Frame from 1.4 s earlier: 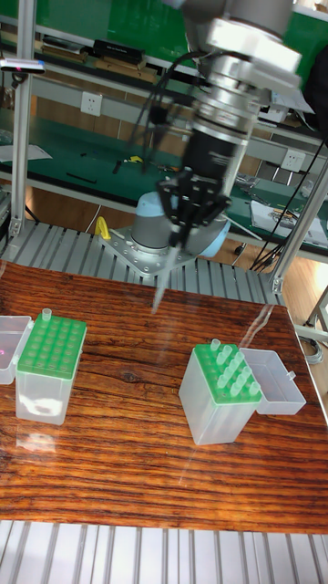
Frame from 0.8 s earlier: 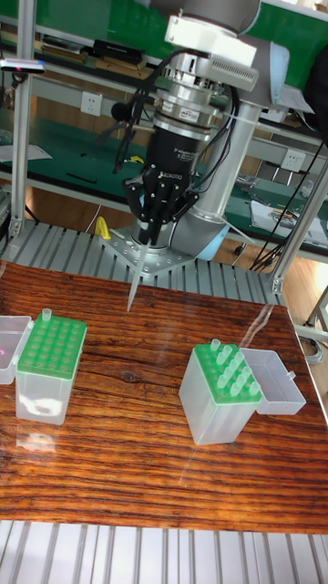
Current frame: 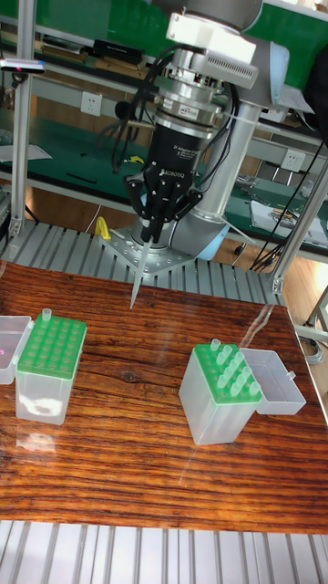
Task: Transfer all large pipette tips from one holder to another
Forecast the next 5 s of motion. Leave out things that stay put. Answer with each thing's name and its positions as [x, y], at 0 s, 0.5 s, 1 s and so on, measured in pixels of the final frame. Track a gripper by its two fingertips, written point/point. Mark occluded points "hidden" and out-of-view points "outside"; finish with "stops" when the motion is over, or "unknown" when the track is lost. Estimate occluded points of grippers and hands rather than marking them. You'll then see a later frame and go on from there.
large clear pipette tip: [140, 272] [124, 270] [108, 268] [93, 267] [86, 273] [79, 278] [74, 281] [74, 282] [73, 284] [72, 285] [72, 287]
black two-finger gripper: [145, 241]/[155, 243] [128, 238]/[138, 240] [111, 235]/[121, 236] [95, 233]/[106, 234] [87, 238]/[99, 239] [80, 243]/[92, 245] [75, 247]/[87, 248] [74, 248]/[86, 250] [74, 250]/[86, 251] [73, 251]/[85, 253] [73, 253]/[85, 255]

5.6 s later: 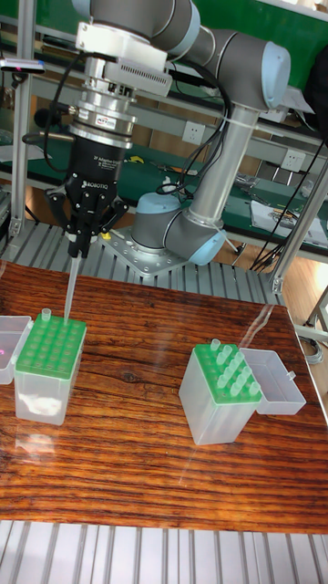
large clear pipette tip: [71, 290] [74, 290] [77, 290] [89, 279] [100, 271] [112, 265] [120, 263] [121, 267] [122, 270] [110, 274] [96, 278]
black two-finger gripper: [72, 257]/[84, 258] [76, 256]/[87, 258] [79, 256]/[91, 258] [91, 246]/[102, 247] [103, 238]/[113, 240] [114, 233]/[124, 235] [121, 231]/[131, 233] [121, 235]/[132, 237] [121, 240]/[132, 241] [110, 243]/[121, 244] [95, 246]/[107, 248]

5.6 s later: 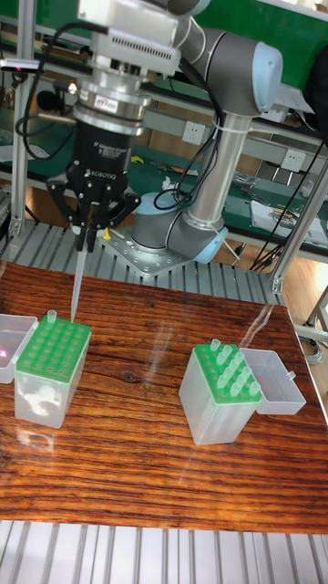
large clear pipette tip: [78, 284] [78, 287] [77, 289] [76, 291] [76, 293] [75, 294] [74, 299] [73, 303] [77, 305] [78, 312] [75, 330]
black two-finger gripper: [78, 251]/[90, 252] [78, 254]/[89, 256] [77, 257]/[88, 259] [76, 259]/[88, 261] [76, 261]/[87, 262] [75, 263]/[86, 264] [74, 269]/[85, 270] [74, 273]/[85, 275] [77, 275]/[88, 276] [78, 276]/[91, 277] [78, 276]/[94, 277]

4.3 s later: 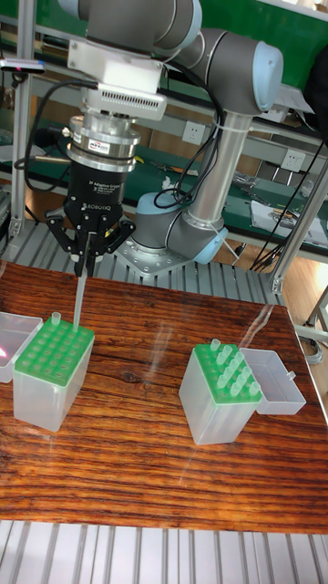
large clear pipette tip: [79, 305] [76, 323] [73, 340] [71, 351] stops
black two-finger gripper: [78, 276]/[90, 277] [78, 276]/[93, 277] [78, 276]/[96, 277] [90, 281]/[109, 282] [121, 293]/[138, 293] [146, 302]/[161, 303] [146, 302]/[160, 303] [147, 303]/[159, 302] [158, 307]/[169, 307] [185, 319]/[197, 318] [213, 330]/[225, 329]

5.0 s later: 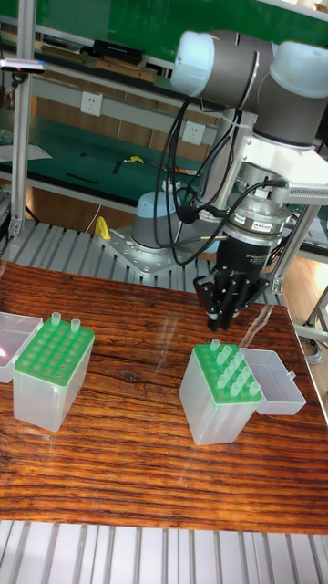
black two-finger gripper: [213, 330]/[225, 329] [204, 325]/[216, 324] [208, 314]/[219, 315] [211, 318]/[222, 318] [213, 325]/[224, 325] [215, 333]/[227, 332] [214, 337]/[226, 336] [211, 341]/[225, 340] stops

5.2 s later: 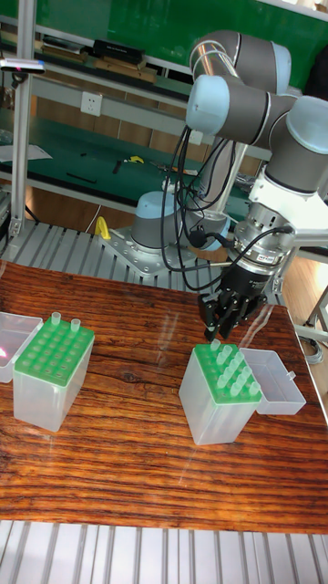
large clear pipette tip: [205, 368] [205, 368] [205, 368] [205, 368] [205, 368] [205, 368] [206, 365] [207, 362] [210, 356] [215, 344] [220, 332]
black two-finger gripper: [209, 341]/[225, 339] [208, 344]/[224, 342] [208, 347]/[223, 344] [209, 348]/[223, 346] [210, 349]/[222, 347] [211, 350]/[222, 348] [213, 346]/[224, 344] [216, 342]/[225, 340] [220, 334]/[229, 333] [226, 320]/[235, 320] [232, 307]/[242, 307]

